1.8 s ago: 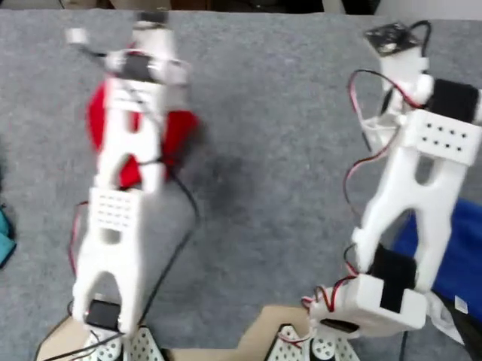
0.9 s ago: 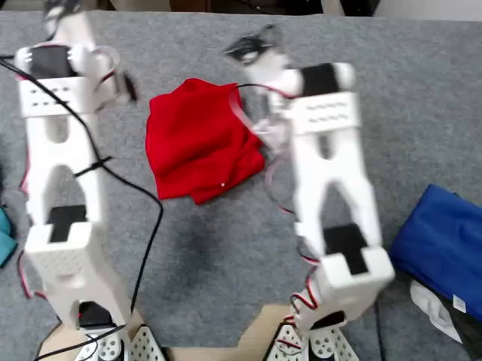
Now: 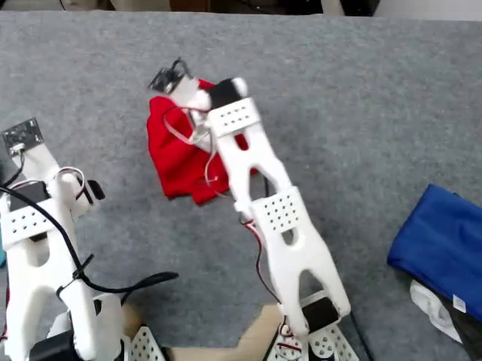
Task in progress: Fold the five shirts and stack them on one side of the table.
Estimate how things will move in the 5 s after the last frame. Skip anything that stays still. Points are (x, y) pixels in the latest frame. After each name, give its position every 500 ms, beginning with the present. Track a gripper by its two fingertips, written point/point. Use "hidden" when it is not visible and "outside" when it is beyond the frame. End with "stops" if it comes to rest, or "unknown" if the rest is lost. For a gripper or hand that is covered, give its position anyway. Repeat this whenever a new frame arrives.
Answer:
red shirt: (203, 138) (224, 134) (275, 126) (283, 129) (279, 129) (274, 128) (274, 128) (275, 128) (280, 127) (286, 126) (290, 126)
left gripper: (77, 210)/(102, 198) (136, 188)/(155, 176) (164, 126)/(179, 114) (220, 131)/(228, 125) (211, 126)/(218, 121) (190, 120)/(197, 114) (187, 118)/(193, 113) (185, 117)/(192, 112) (189, 118)/(196, 113) (192, 118)/(199, 113) (195, 119)/(202, 114)
right gripper: (202, 143)/(210, 138) (286, 122)/(294, 118) (349, 117)/(357, 115) (350, 117)/(358, 114) (332, 116)/(346, 113) (318, 111)/(338, 107) (311, 107)/(333, 102) (281, 124)/(299, 117) (308, 121)/(325, 115) (335, 117)/(352, 112) (348, 121)/(364, 116)

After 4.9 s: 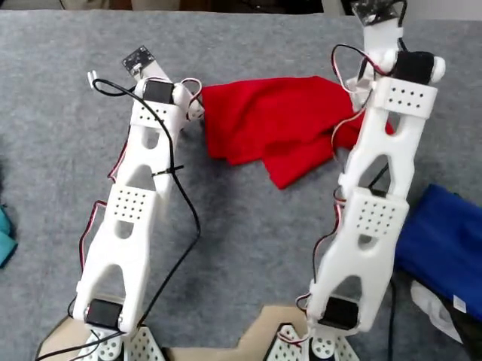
red shirt: (290, 126) (291, 125) (294, 124) (304, 119) (318, 114) (331, 110) (339, 108) (348, 105) (339, 112) (337, 120) (335, 131)
left gripper: (195, 119)/(202, 114) (195, 119)/(201, 114) (194, 119)/(201, 113) (193, 117)/(200, 112) (193, 117)/(200, 111) (220, 121)/(227, 112) (265, 128)/(273, 112) (310, 135)/(319, 113) (275, 134)/(282, 124) (248, 133)/(255, 126) (230, 123)/(236, 116)
right gripper: (357, 114)/(373, 111) (311, 146)/(328, 138) (279, 166)/(296, 155) (306, 138)/(316, 131) (336, 117)/(345, 113) (355, 114)/(364, 111) (363, 120)/(372, 116) (372, 125)/(381, 122) (350, 133)/(359, 129) (331, 143)/(340, 138) (325, 155)/(334, 148)

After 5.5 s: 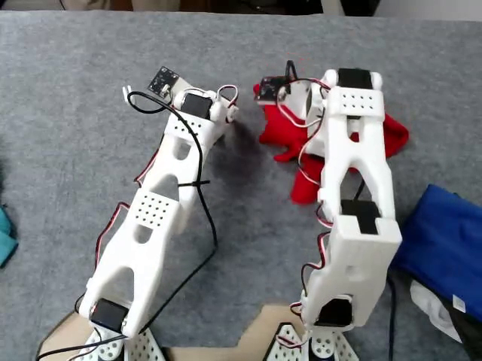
red shirt: (328, 137) (325, 132) (328, 132) (332, 132) (336, 132) (341, 130) (340, 130) (314, 135) (293, 140) (287, 146) (268, 163)
left gripper: (230, 123)/(236, 116) (230, 123)/(236, 116) (231, 123)/(238, 116) (232, 123)/(239, 116) (245, 127)/(253, 119) (266, 132)/(275, 123) (273, 132)/(282, 121) (221, 107)/(228, 99) (175, 93)/(182, 88) (156, 124)/(163, 121) (122, 144)/(130, 140)
right gripper: (310, 150)/(331, 137) (335, 137)/(357, 120) (341, 132)/(361, 118) (347, 127)/(365, 116) (359, 125)/(373, 116) (374, 124)/(385, 118) (382, 123)/(391, 118) (362, 117)/(370, 112) (346, 112)/(354, 107) (346, 111)/(354, 106) (341, 129)/(350, 123)

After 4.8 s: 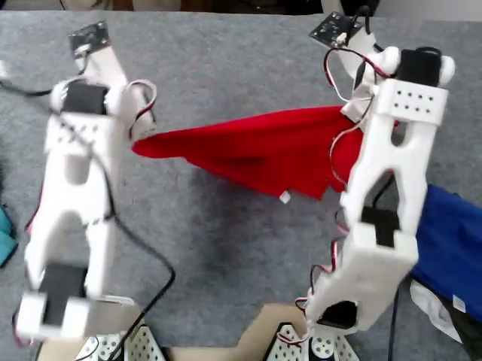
red shirt: (279, 153) (252, 179) (230, 222) (233, 201) (235, 188) (237, 187) stops
left gripper: (138, 144)/(145, 139) (99, 144)/(108, 141) (78, 167)/(87, 167) (111, 158)/(119, 155) (135, 157)/(143, 152) (142, 158)/(149, 153) (138, 157)/(145, 152) stops
right gripper: (347, 115)/(355, 110) (331, 149)/(342, 144) (352, 158)/(364, 153) (314, 138)/(324, 133) (294, 125)/(306, 117) (313, 135)/(332, 121) (324, 170)/(346, 155) (287, 218)/(312, 202) (261, 235)/(287, 218) (269, 235)/(286, 222) (276, 233)/(288, 223)

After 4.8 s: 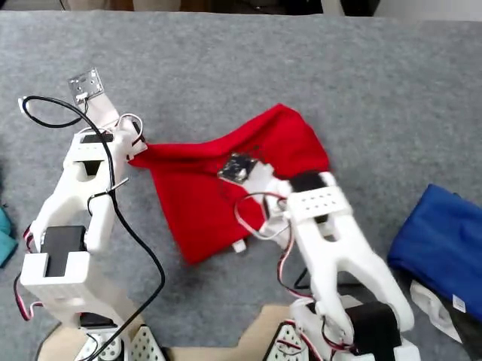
red shirt: (237, 184) (238, 182) (239, 180) (239, 180) (241, 168) (253, 151) (293, 166) (269, 171) (245, 176) (231, 180) (231, 182)
left gripper: (138, 157)/(145, 152) (138, 157)/(145, 152) (138, 157)/(145, 152) (137, 155)/(144, 150) (131, 134)/(137, 128) (110, 94)/(116, 88) (73, 85)/(81, 83) (93, 86)/(100, 83) (112, 88)/(120, 83) (127, 96)/(135, 90) (136, 113)/(144, 108)
right gripper: (273, 235)/(286, 224) (280, 228)/(290, 220) (290, 215)/(298, 209) (302, 186)/(311, 180) (326, 125)/(336, 119) (386, 63)/(397, 57) (462, 108)/(473, 101) (419, 82)/(435, 75) (375, 57)/(398, 48) (329, 54)/(355, 44) (278, 85)/(304, 76)

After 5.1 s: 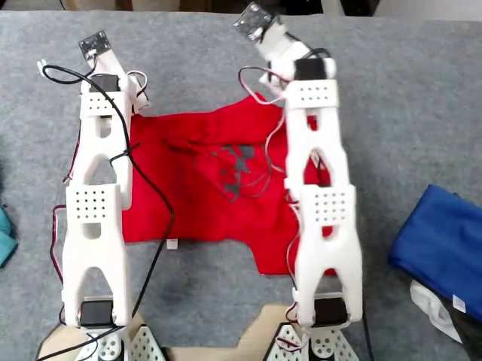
red shirt: (231, 183) (231, 183) (231, 183) (231, 183) (231, 183) (231, 183) (231, 183) (232, 181) (232, 181) (233, 166) (233, 147)
left gripper: (138, 117)/(145, 111) (136, 117)/(144, 111) (135, 117)/(142, 111) (134, 117)/(142, 111) (134, 117)/(142, 111) (134, 117)/(142, 111) (134, 117)/(142, 111) (134, 117)/(142, 111) (134, 117)/(142, 111) (135, 97)/(143, 91) (136, 71)/(144, 65)
right gripper: (268, 92)/(294, 83) (265, 100)/(289, 90) (262, 108)/(285, 97) (261, 116)/(283, 104) (256, 122)/(279, 109) (257, 120)/(274, 110) (259, 118)/(269, 112) (261, 100)/(269, 95) (257, 100)/(265, 94) (259, 64)/(268, 59) (262, 18)/(273, 13)

